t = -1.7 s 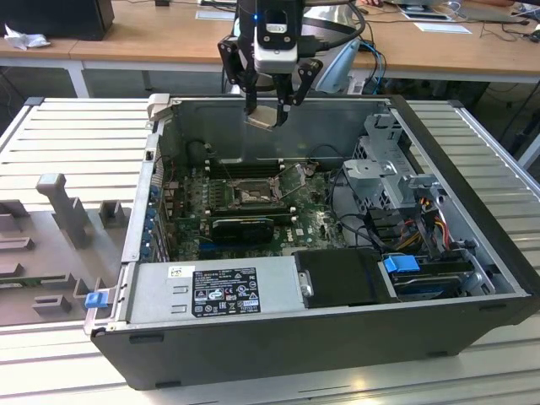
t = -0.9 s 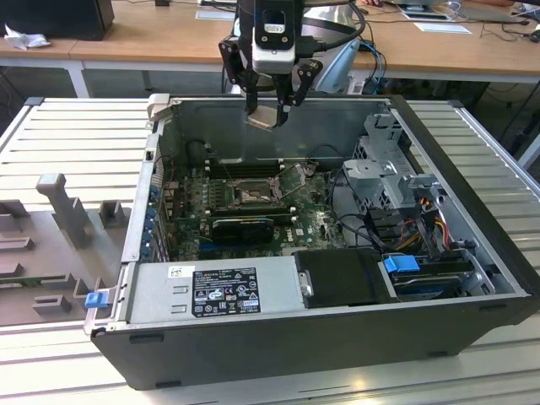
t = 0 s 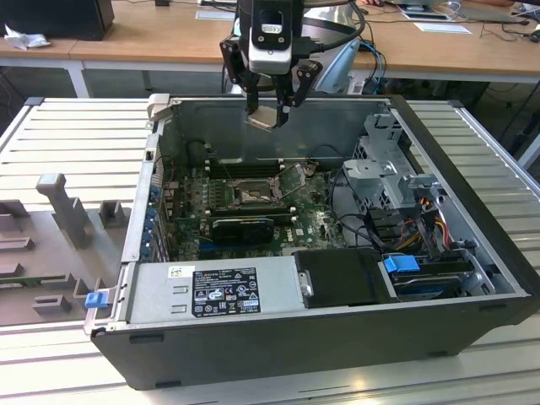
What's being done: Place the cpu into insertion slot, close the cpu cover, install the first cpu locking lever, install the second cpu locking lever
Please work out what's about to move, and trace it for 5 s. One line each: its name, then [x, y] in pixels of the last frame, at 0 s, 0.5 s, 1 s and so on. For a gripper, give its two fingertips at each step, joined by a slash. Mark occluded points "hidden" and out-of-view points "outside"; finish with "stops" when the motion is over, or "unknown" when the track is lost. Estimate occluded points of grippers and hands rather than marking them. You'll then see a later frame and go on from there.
silver CPU chip: [265, 118] [265, 118] [265, 118] [265, 119] [265, 119] [266, 120] [266, 121] [266, 124] [266, 127] [266, 131] [265, 137]
gripper: [280, 125]/[255, 114] [280, 125]/[255, 114] [280, 125]/[256, 114] [280, 125]/[256, 114] [280, 127]/[257, 115] [280, 128]/[258, 115] [280, 130]/[260, 116] [280, 133]/[262, 119] [279, 136]/[264, 121] [278, 140]/[266, 124] [277, 146]/[265, 129]

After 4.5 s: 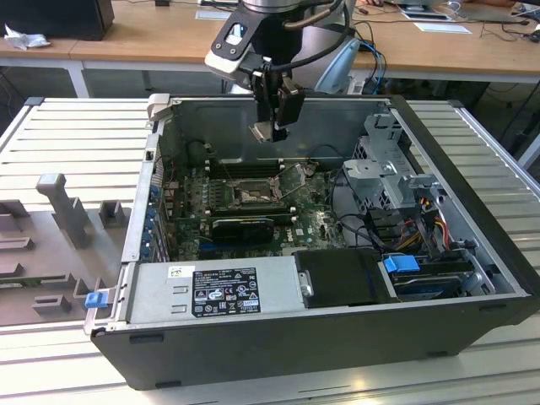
silver CPU chip: [266, 131] [265, 137] [263, 142] [262, 148] [262, 154] [261, 159] [261, 164] [261, 170] [259, 176] [257, 179] [254, 181]
gripper: [278, 140]/[266, 124] [277, 146]/[265, 129] [275, 153]/[266, 136] [270, 158]/[263, 140] [269, 164]/[264, 146] [268, 169]/[263, 152] [266, 175]/[263, 158] [266, 181]/[263, 163] [265, 187]/[262, 169] [262, 189]/[259, 172] [258, 192]/[256, 175]

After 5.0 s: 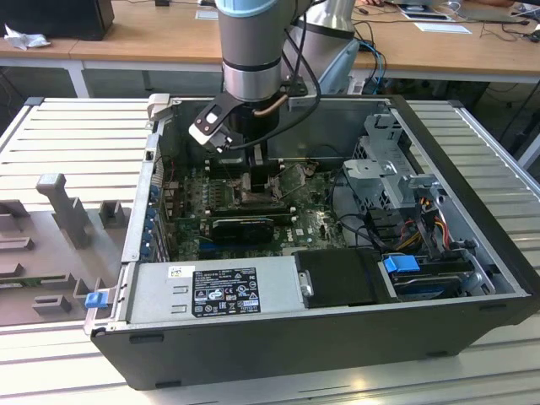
metal CPU socket cover: [290, 180] [290, 180] [290, 180] [290, 180] [290, 180] [290, 180] [290, 180] [287, 179] [284, 179] [281, 179] [278, 179]
gripper: [258, 192]/[256, 175] [258, 196]/[255, 179] [257, 198]/[255, 181] [258, 199]/[255, 182] stops

